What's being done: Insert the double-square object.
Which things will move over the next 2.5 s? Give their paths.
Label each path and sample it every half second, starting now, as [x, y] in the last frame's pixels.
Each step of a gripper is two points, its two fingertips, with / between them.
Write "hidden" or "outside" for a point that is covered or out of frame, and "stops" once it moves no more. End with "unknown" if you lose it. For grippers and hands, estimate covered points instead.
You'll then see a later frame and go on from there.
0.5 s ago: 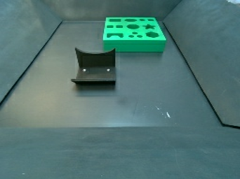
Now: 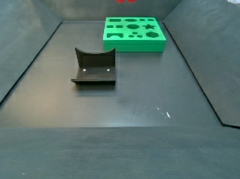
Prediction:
red double-square peg: [126, 1] [123, 6] [123, 12] [121, 14] [119, 16] [117, 18]
robot gripper: outside outside [114, 10]/[133, 9] [112, 13]/[131, 12] [110, 16]/[129, 15] [108, 19]/[126, 18]

